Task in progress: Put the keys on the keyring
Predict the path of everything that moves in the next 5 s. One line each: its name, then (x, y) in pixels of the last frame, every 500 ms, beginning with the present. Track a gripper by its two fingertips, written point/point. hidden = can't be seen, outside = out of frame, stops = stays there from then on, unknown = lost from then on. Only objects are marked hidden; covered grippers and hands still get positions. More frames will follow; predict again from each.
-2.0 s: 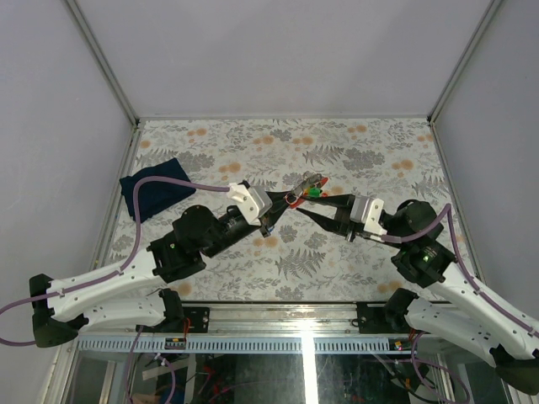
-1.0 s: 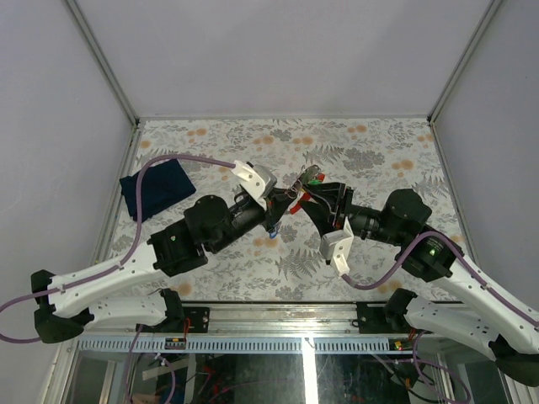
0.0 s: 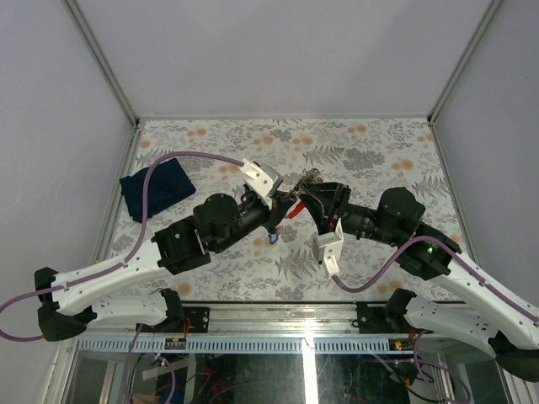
robot's left gripper: (295, 196)/(297, 198) (296, 197)/(298, 198) (296, 198)/(297, 199) (296, 197)/(297, 199) (290, 198)/(291, 199) (284, 196)/(285, 197) (281, 201)/(282, 203) (282, 205)/(283, 207) stops
robot's right gripper: (300, 195)/(300, 186) (301, 194)/(301, 185) (299, 191)/(299, 187) (298, 194)/(299, 184) (302, 199)/(303, 188) (304, 206)/(304, 193) (295, 209)/(295, 195) (289, 207)/(289, 196) (288, 207)/(288, 201) (288, 206)/(288, 205) (288, 206)/(288, 206)

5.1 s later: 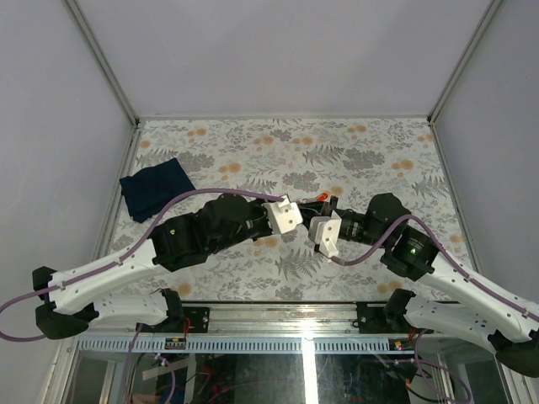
metal keyring holder with tagged keys: hidden (291, 211) (291, 214) (292, 218) (289, 225) (287, 231) (289, 232) (290, 230) (288, 231) stops
robot's left gripper: (279, 206)/(280, 208) (281, 202)/(282, 204) (282, 202)/(289, 215) (277, 211)/(282, 224) (284, 219)/(287, 230) (285, 220)/(288, 231) (289, 224)/(290, 230) (289, 226)/(290, 227) (287, 225)/(287, 226) stops
robot's right gripper: (288, 206)/(288, 205) (291, 194)/(291, 194) (293, 186)/(293, 186) (291, 200)/(291, 200) (291, 213)/(291, 213) (289, 220)/(289, 220) (288, 226)/(288, 226) (291, 227)/(291, 222) (295, 232)/(296, 223) (291, 233)/(292, 223) (285, 231)/(286, 223)

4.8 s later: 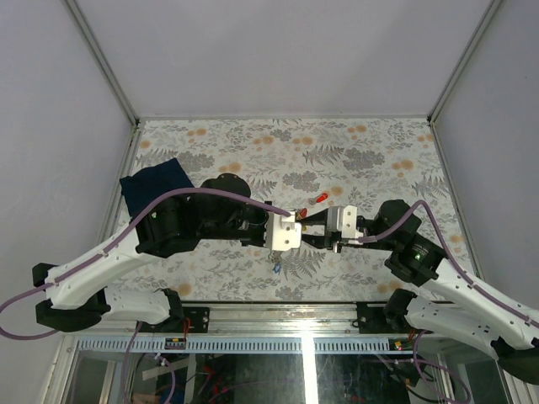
metal keyring holder with tagged keys: (289, 233) (284, 235) (283, 235) (280, 231) (287, 230) (286, 232) (288, 230) (288, 220) (288, 225) (289, 231) (288, 234)
robot's left gripper: (285, 224)/(285, 225) (285, 224)/(284, 225) (274, 214)/(275, 229) (273, 228)/(273, 238) (279, 227)/(280, 237) (282, 229)/(283, 239) (273, 225)/(274, 236) (290, 231)/(291, 243) (289, 227)/(289, 237) stops
robot's right gripper: (286, 233)/(287, 223) (285, 227)/(285, 225) (287, 227)/(287, 227) (286, 219)/(286, 219) (288, 225)/(288, 225) (290, 227)/(290, 227) (292, 219)/(292, 219) (293, 211)/(293, 211) (292, 217)/(292, 217) (293, 223)/(293, 223) (291, 227)/(291, 227)

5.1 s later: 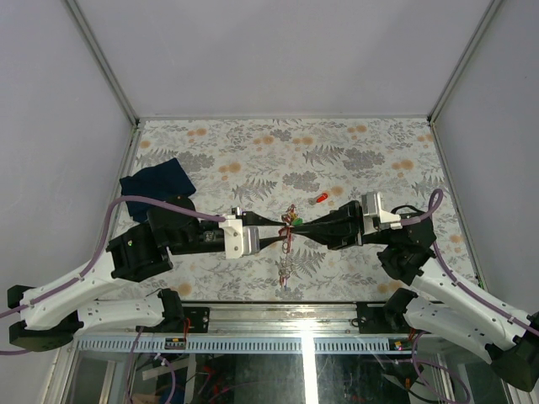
robot's left gripper: (288, 227)/(289, 236) (289, 230)/(290, 235) (291, 232)/(291, 233) (289, 231)/(289, 232) (289, 230)/(289, 231) (287, 230)/(287, 231) (277, 226)/(277, 234) (275, 234)/(276, 240) (281, 233)/(282, 238) (282, 235)/(282, 237) (283, 232)/(283, 234)
robot's right gripper: (291, 227)/(291, 227) (291, 228)/(291, 228) (291, 229)/(291, 228) (294, 230)/(294, 226) (289, 233)/(289, 228) (287, 231)/(287, 231) (282, 235)/(282, 235) (284, 224)/(284, 224) (285, 223)/(285, 223) (287, 223)/(287, 223) (289, 227)/(289, 227)

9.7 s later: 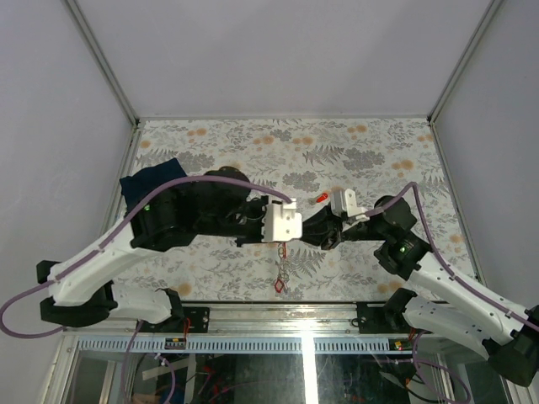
metal keyring holder with tagged keys: (282, 237) (280, 235) (279, 233) (282, 235) (285, 232) (282, 222) (283, 215) (283, 217) (284, 219) (286, 223) (289, 228)
robot's left gripper: (278, 223)/(278, 232) (269, 223)/(271, 234) (272, 210)/(275, 223) (279, 207)/(282, 220) (283, 204)/(286, 217) (266, 200)/(271, 215) (280, 220)/(282, 233) (282, 215)/(285, 227) (281, 213)/(283, 224) (283, 215)/(286, 225) (286, 221)/(287, 230)
robot's right gripper: (283, 233)/(283, 233) (285, 226)/(285, 226) (284, 225)/(284, 225) (284, 225)/(284, 225) (284, 223)/(284, 223) (284, 213)/(284, 213) (285, 205)/(285, 205) (285, 208)/(285, 208) (286, 209)/(286, 209) (286, 217)/(286, 217) (286, 220)/(286, 220)

